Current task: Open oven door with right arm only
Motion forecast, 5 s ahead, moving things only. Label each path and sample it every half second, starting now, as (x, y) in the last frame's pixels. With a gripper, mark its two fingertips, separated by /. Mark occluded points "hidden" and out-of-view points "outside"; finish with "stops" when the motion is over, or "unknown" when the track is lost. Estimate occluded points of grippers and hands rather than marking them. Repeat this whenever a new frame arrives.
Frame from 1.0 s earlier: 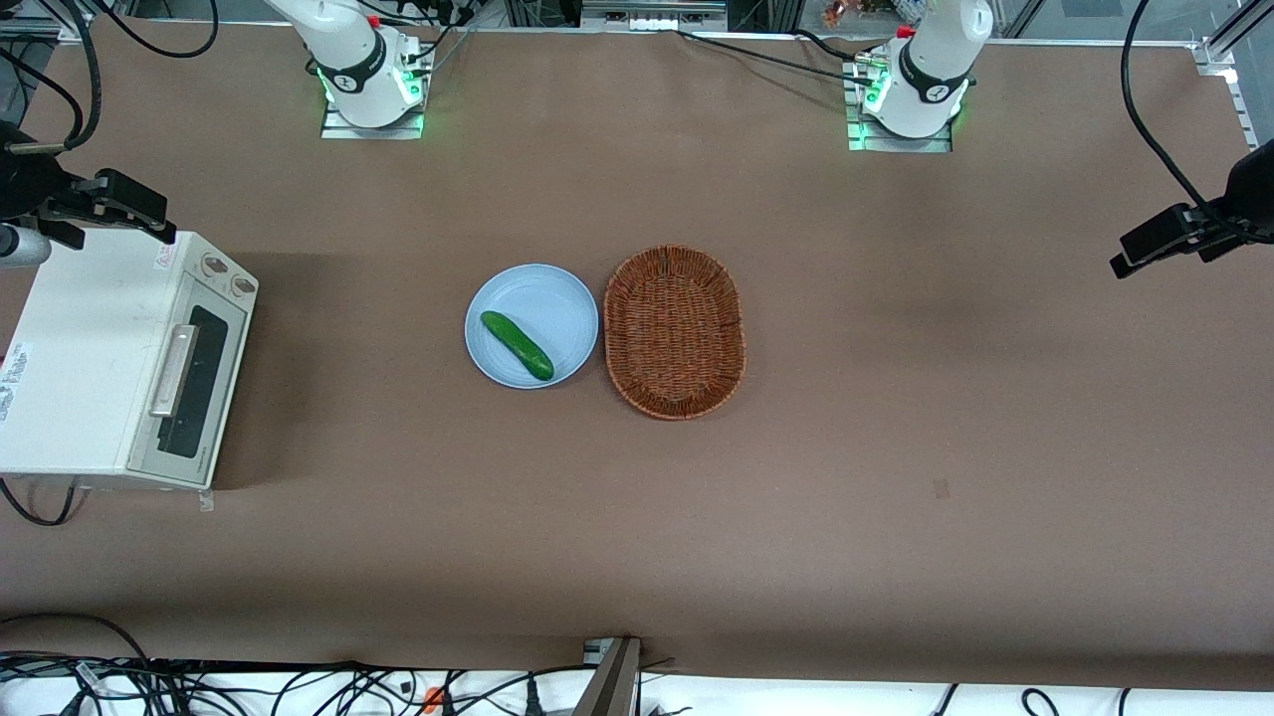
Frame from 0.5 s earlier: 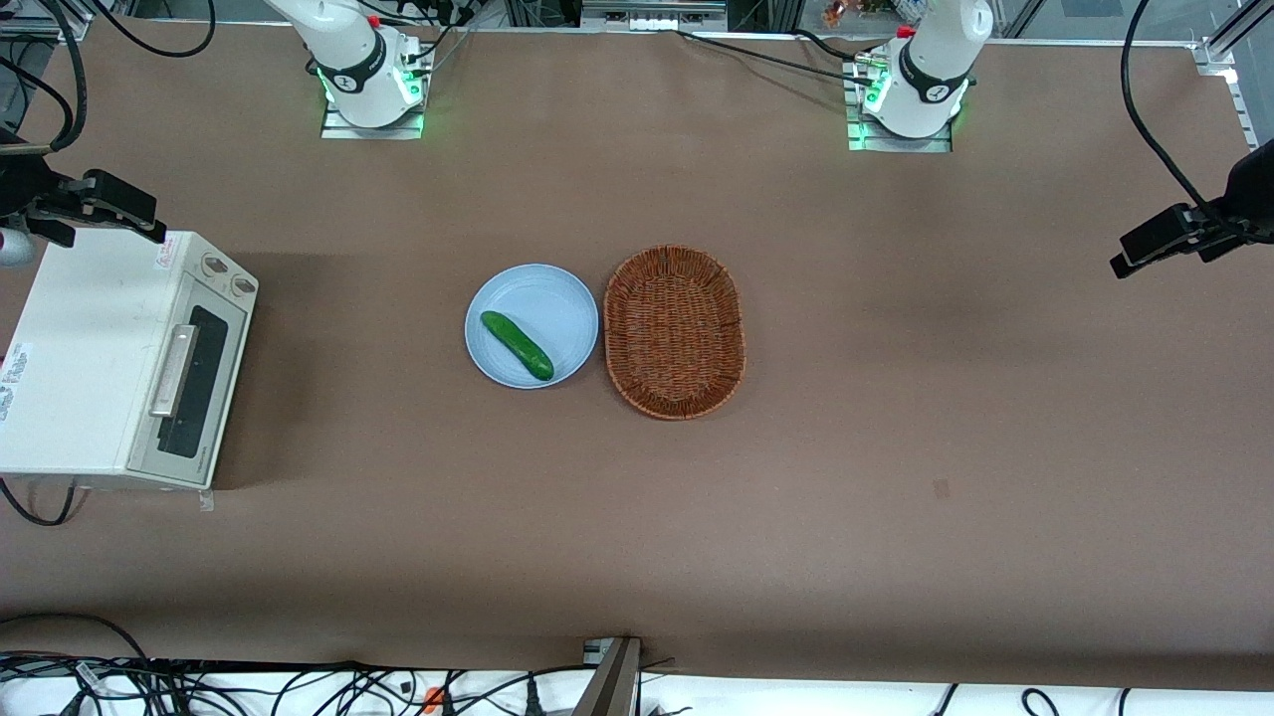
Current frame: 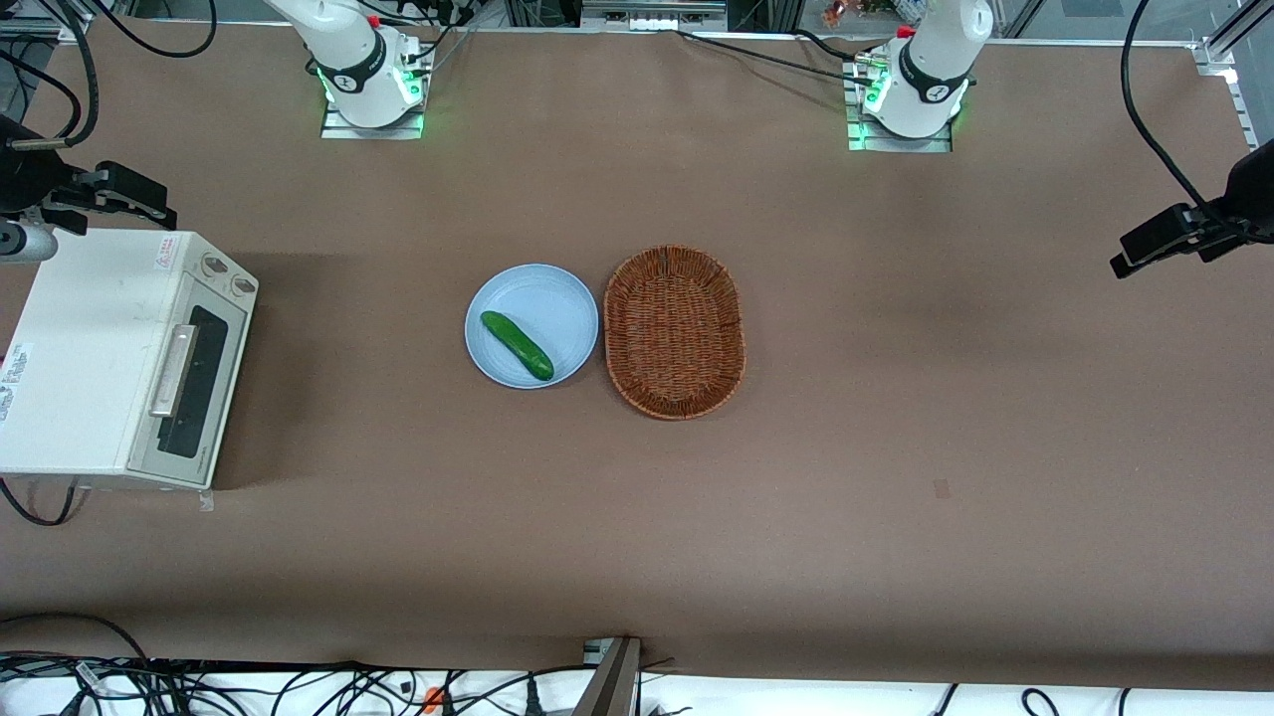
gripper: (88, 228)/(169, 223) (97, 222)/(177, 217) (110, 223)/(185, 218) (194, 270)/(215, 269) (213, 317)/(213, 317) (195, 341)/(196, 341) (175, 354)/(176, 354) (174, 371)/(175, 371) (165, 373)/(166, 373) stops

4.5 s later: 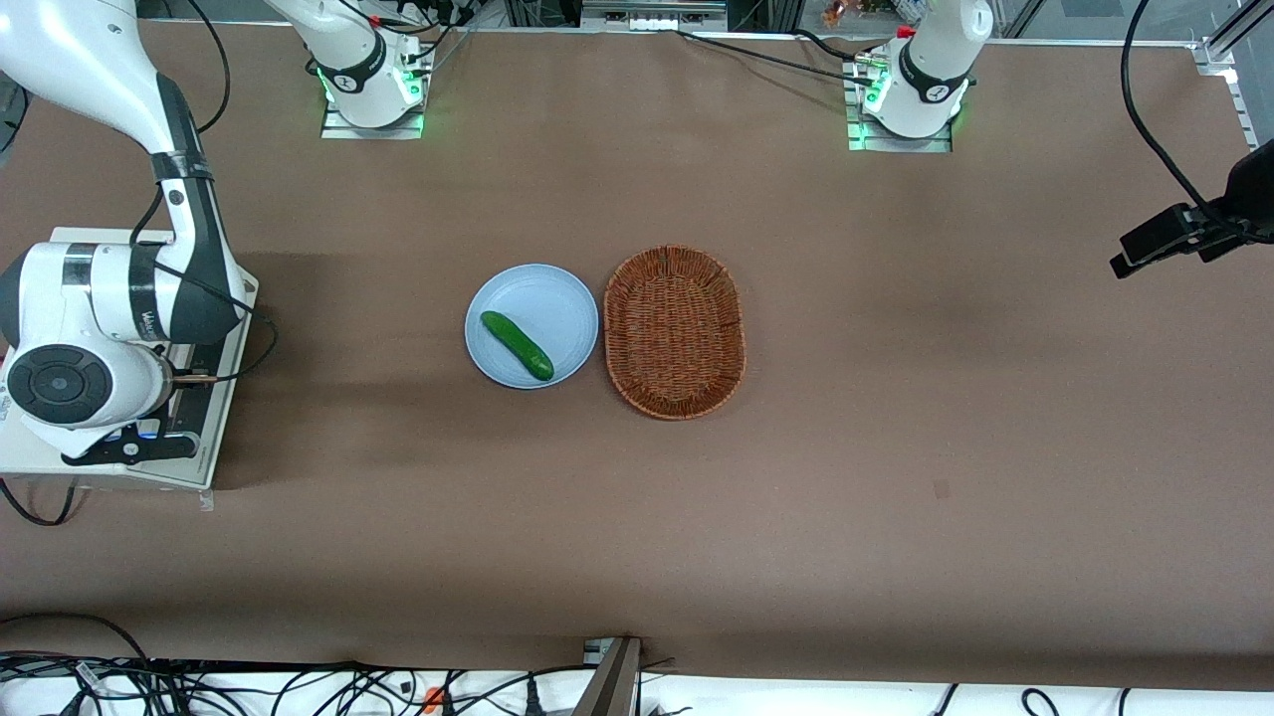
oven door with glass window: (191, 384) (192, 384) (193, 384) (206, 384) (229, 386) (250, 389) (265, 395) (269, 396) stops
gripper: (168, 379)/(168, 379) (169, 380)/(170, 380) (177, 381)/(178, 381) (201, 387)/(201, 387) (254, 406)/(254, 406) (298, 420)/(299, 420) (321, 428)/(321, 428) (326, 429)/(327, 429) (342, 427)/(343, 427) (307, 424)/(308, 424) (232, 355)/(233, 355)

